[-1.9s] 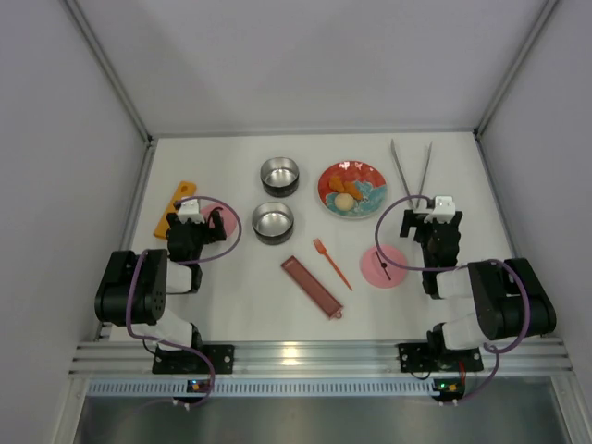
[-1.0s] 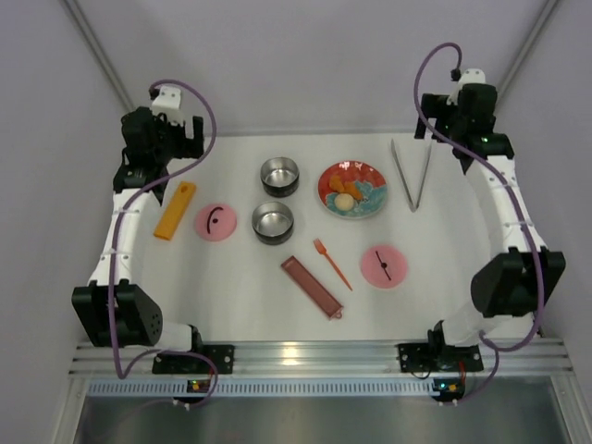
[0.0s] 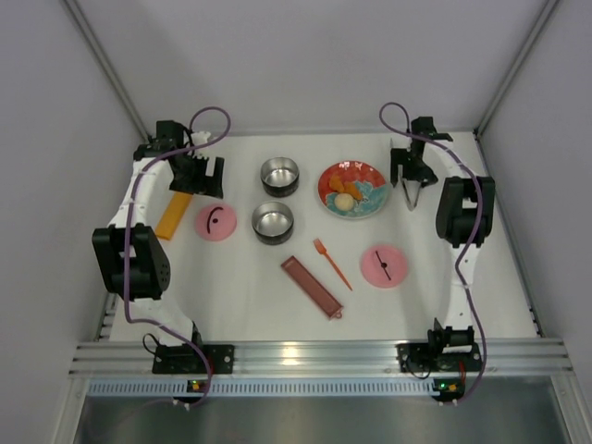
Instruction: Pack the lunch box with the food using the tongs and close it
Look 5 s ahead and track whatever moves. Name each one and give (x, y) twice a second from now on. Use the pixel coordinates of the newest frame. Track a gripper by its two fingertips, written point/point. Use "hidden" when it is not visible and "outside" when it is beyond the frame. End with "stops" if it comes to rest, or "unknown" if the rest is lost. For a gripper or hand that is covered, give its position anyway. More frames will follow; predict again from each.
metal tongs: (410, 173) (408, 173) (409, 176) (421, 163) (408, 166) (388, 183) (371, 206) (367, 215) (363, 214) (360, 208) (322, 216)
round pale bun: (344, 202) (344, 202) (344, 202) (344, 202) (344, 202) (344, 202) (344, 202) (344, 202) (343, 200) (338, 193) (291, 203)
robot's left gripper: (194, 193)/(222, 196) (191, 189)/(220, 193) (189, 188)/(218, 191) (190, 186)/(218, 190) (196, 183)/(223, 185) (207, 179)/(233, 183) (217, 182)/(243, 185) stops
robot's right gripper: (395, 187)/(421, 187) (399, 184)/(417, 184) (404, 184)/(415, 184) (417, 170)/(429, 170) (412, 175)/(423, 175) (379, 192)/(392, 187) (369, 220)/(381, 215) (365, 221)/(379, 218) (362, 223)/(372, 221) (360, 215)/(368, 214) (319, 225)/(325, 221)

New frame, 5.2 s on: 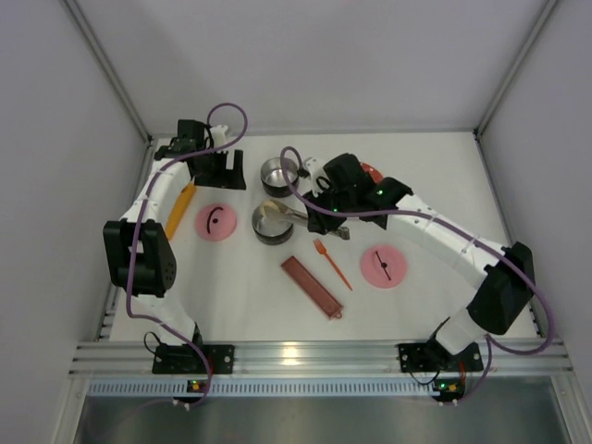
metal tongs: (305, 220) (300, 226) (303, 218) (328, 194) (351, 213) (349, 210) (343, 196) (327, 175) (291, 171) (297, 187) (295, 180)
round pale bun: (270, 209) (271, 224) stops
orange fried food piece: hidden hidden hidden hidden (336, 186) (336, 187) (329, 175) (310, 155) (273, 153) (278, 175) (273, 179)
robot's left gripper: (219, 185)/(245, 187) (218, 191)/(244, 193) (217, 191)/(243, 193) (217, 191)/(243, 193) (217, 193)/(243, 194) (216, 195)/(242, 196) (215, 196)/(242, 197) (214, 195)/(241, 196) (212, 199)/(239, 200) stops
robot's right gripper: (309, 228)/(314, 224) (302, 236)/(310, 230) (301, 229)/(311, 221) (332, 196)/(344, 191) (351, 222)/(363, 220) (347, 221)/(359, 219) (345, 210)/(353, 209) (326, 177)/(333, 176) (288, 179)/(294, 177) (295, 195)/(303, 193) (293, 189)/(305, 185)

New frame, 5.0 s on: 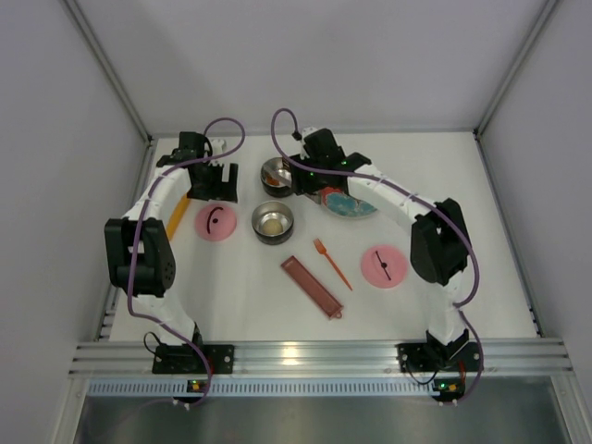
metal tongs: (294, 183) (306, 155) (337, 172) (368, 189) (373, 208) (367, 201) (327, 174) (304, 172) (302, 174) (389, 158) (425, 203)
orange fried drumstick: hidden (352, 190) (352, 190) (352, 190) (353, 187) (349, 182) (306, 153) (284, 154) (285, 170) stops
robot's left gripper: (209, 199)/(236, 200) (203, 191)/(231, 195) (201, 193)/(230, 198) (203, 195)/(231, 200) (204, 196)/(232, 200) (203, 196)/(231, 201) (199, 196)/(227, 201) (196, 197)/(225, 201) (196, 200)/(225, 204) stops
robot's right gripper: (292, 190)/(304, 186) (303, 163)/(316, 159) (319, 154)/(332, 151) (367, 191)/(382, 189) (371, 218)/(385, 216) (365, 208)/(372, 207) (334, 183)/(341, 181) (302, 180)/(308, 178) (300, 183)/(311, 180) (371, 158)/(383, 158) (418, 208)/(432, 211)

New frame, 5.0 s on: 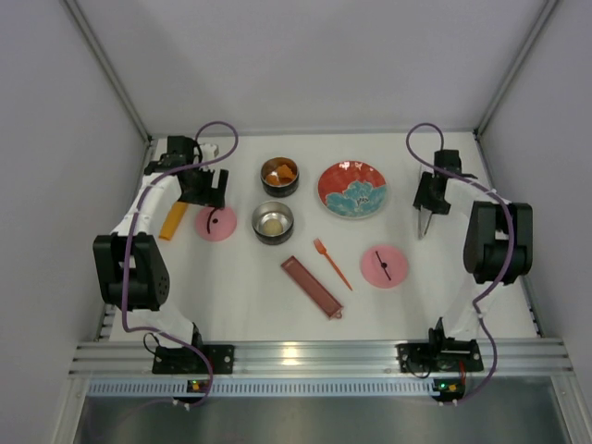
round pale bun: (272, 227) (272, 227) (272, 227) (272, 227) (272, 227) (272, 227) (269, 231) (261, 244) (261, 249) hidden hidden
pink round lid: (384, 266) (384, 266) (384, 266) (384, 266) (377, 258) (346, 215) (329, 212) (315, 233) (289, 240) (262, 237) (260, 241)
round steel container: (273, 223) (273, 223) (273, 223) (273, 223) (273, 223) (273, 223) (270, 227) (261, 240) (260, 246) stops
robot's left gripper: (197, 202)/(223, 206) (198, 214)/(221, 218) (215, 199)/(237, 204) (226, 201)/(248, 207) (226, 200)/(247, 207) (242, 200)/(259, 206) (252, 210)/(257, 212) (244, 230)/(244, 230) (240, 230)/(251, 235) (198, 202)/(214, 204) (197, 207)/(213, 209)
robot's right gripper: (418, 208)/(432, 212) (411, 214)/(438, 221) (375, 224)/(393, 223) (374, 265)/(385, 265) (381, 254)/(382, 254) (345, 200)/(345, 200) (336, 208)/(336, 208) (322, 232)/(322, 232) (298, 239)/(298, 239) (261, 229)/(261, 229) (262, 237)/(262, 237)

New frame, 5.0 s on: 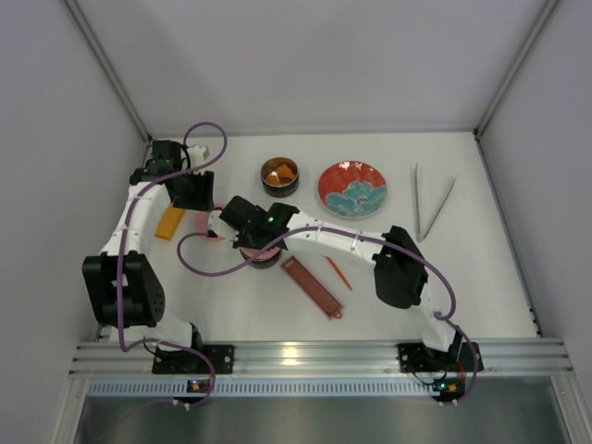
robot's left gripper: (197, 207)/(213, 208) (197, 207)/(214, 209) (200, 207)/(216, 209) (209, 208)/(225, 210) (229, 226)/(242, 230) (231, 229)/(244, 232) (231, 229)/(244, 232) (231, 229)/(244, 232) (230, 227)/(241, 230) stops
robot's right gripper: (261, 237)/(261, 236) (260, 241)/(260, 240) (261, 248)/(262, 237) (254, 245)/(258, 218) (253, 211)/(253, 211) (255, 240)/(255, 240) (257, 231)/(257, 231) (259, 242)/(259, 242) (248, 257)/(248, 257) (247, 255)/(247, 255) (253, 247)/(253, 247)

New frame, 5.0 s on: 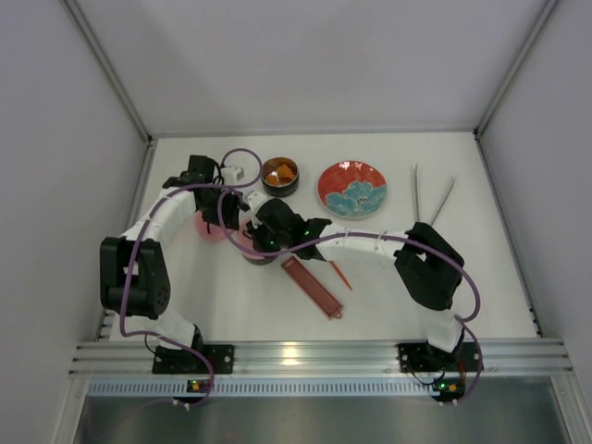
robot's left gripper: (227, 225)/(238, 228) (226, 224)/(238, 227) (227, 223)/(238, 226) (232, 200)/(242, 204) (245, 210)/(248, 222) (258, 233)/(257, 239) (256, 249)/(255, 252) (261, 220)/(261, 233) (246, 208)/(250, 213) (224, 204)/(227, 205) (233, 223)/(237, 224)
robot's right gripper: (254, 247)/(254, 247) (249, 234)/(249, 234) (253, 247)/(253, 247) (255, 238)/(256, 237) (276, 223)/(287, 219) (268, 228)/(278, 226) (269, 227)/(275, 225) (268, 228)/(276, 225) (272, 218)/(282, 213) (264, 201)/(264, 201) (265, 231)/(265, 231)

